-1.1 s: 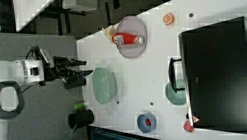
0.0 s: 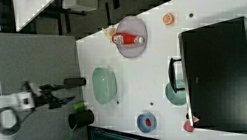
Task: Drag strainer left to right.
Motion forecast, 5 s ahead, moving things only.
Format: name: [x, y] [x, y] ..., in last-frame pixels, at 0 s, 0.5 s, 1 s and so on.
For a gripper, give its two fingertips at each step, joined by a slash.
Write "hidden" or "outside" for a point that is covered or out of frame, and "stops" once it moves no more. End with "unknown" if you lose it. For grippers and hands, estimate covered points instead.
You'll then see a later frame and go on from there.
green oval strainer: [104, 85] [104, 85] [104, 85] [105, 85] [109, 85] [115, 85] [122, 85] [131, 82] [138, 81] [144, 80] [149, 80]
black robot gripper: [74, 86]/[75, 97] [86, 86]/[88, 98] [97, 85]/[99, 98] [104, 79]/[107, 94] [111, 78]/[114, 93] [118, 78]/[121, 94] [126, 77]/[129, 94] [137, 74]/[139, 91] [145, 73]/[147, 91] [152, 74]/[154, 91] [155, 74]/[157, 91]

